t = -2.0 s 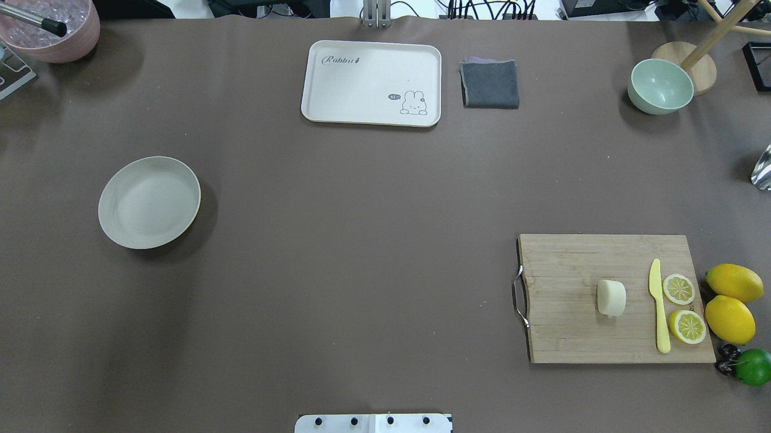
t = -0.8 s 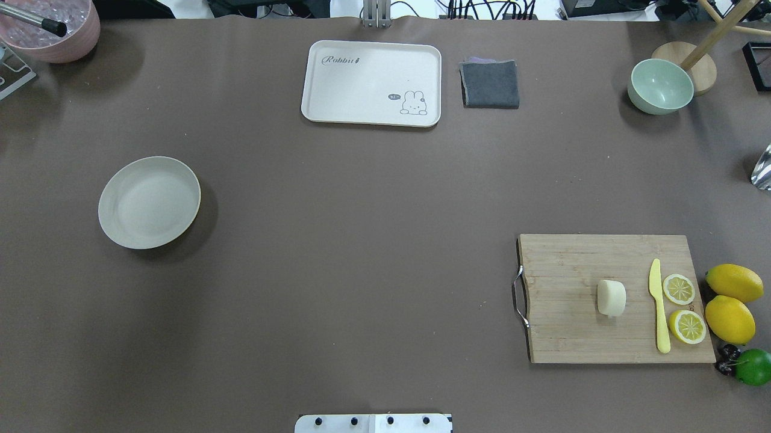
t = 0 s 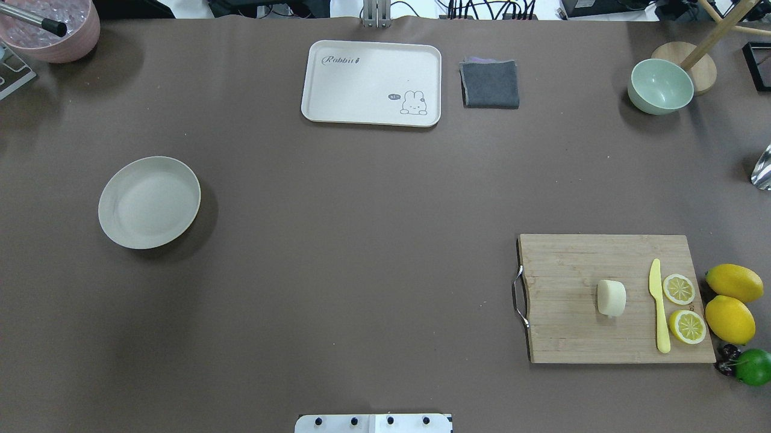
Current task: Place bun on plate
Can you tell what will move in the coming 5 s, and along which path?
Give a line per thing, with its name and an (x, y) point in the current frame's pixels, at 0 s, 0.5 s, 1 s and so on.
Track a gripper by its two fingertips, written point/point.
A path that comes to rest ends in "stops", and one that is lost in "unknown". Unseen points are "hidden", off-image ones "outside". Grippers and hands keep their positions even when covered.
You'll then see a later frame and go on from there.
round cream plate: (149, 202) (149, 202) (149, 202) (149, 202) (149, 202) (149, 202) (159, 200) (207, 170) (299, 179) (336, 198) (359, 218)
robot's left gripper: outside outside outside/(26, 165) (66, 181)/(98, 184) (97, 193)/(118, 195) (107, 198)/(119, 200) (118, 200)/(119, 200) (164, 173)/(165, 173) (251, 179)/(253, 179) (309, 204)/(310, 204) (321, 225)/(322, 224)
robot's right gripper: outside outside (743, 181)/outside (682, 188)/(730, 192) (671, 188)/(719, 192) stops

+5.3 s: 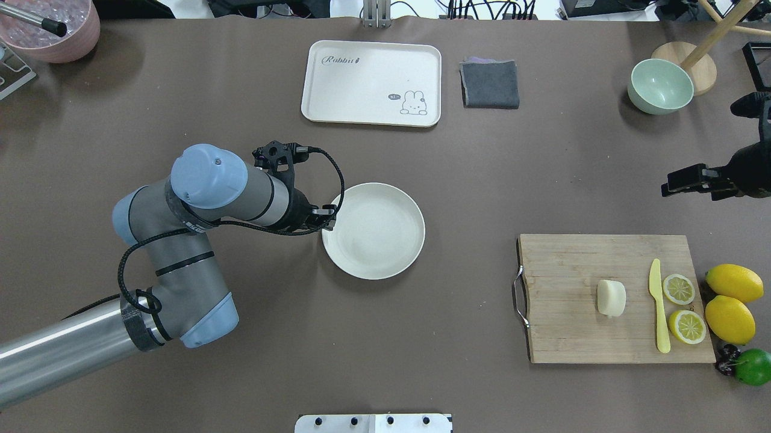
white steamed bun: (611, 297) (611, 297) (611, 297) (611, 297) (611, 297) (611, 297) (611, 297) (595, 291) (532, 270) (469, 252) (424, 237)
robot's left gripper: (320, 227)/(326, 227) (269, 188)/(307, 184) (123, 101)/(169, 104) (4, 92)/(52, 95) outside/(30, 93) outside/(24, 101) outside/(24, 102) outside/(24, 103) outside/(21, 107) outside/(17, 113) outside/(5, 131)
robot's right gripper: (665, 191)/(712, 195) (627, 207)/(673, 213) (600, 252)/(648, 258) (594, 283)/(642, 286) (598, 296)/(643, 297) (591, 295)/(631, 297) (589, 292)/(619, 294) (597, 290)/(602, 290) (525, 266)/(529, 266) (429, 235)/(433, 236) (373, 217)/(389, 220)

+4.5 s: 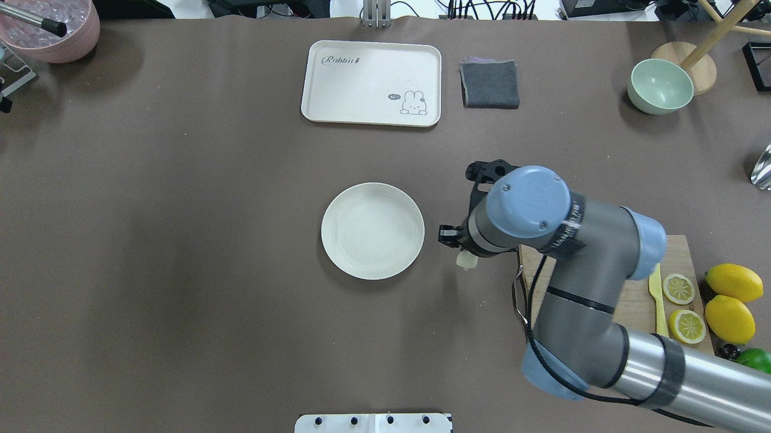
white steamed bun: (467, 251) (423, 236) (382, 222) (359, 211) (348, 207) stops
robot's left gripper: outside/(17, 113) outside/(5, 132) outside outside outside outside outside outside outside stops
robot's right gripper: (428, 235)/(432, 235) (372, 217)/(389, 220) (356, 210)/(398, 217) (358, 195)/(403, 203) (387, 166)/(433, 175) (522, 118)/(572, 121) (724, 110)/outside outside outside outside outside

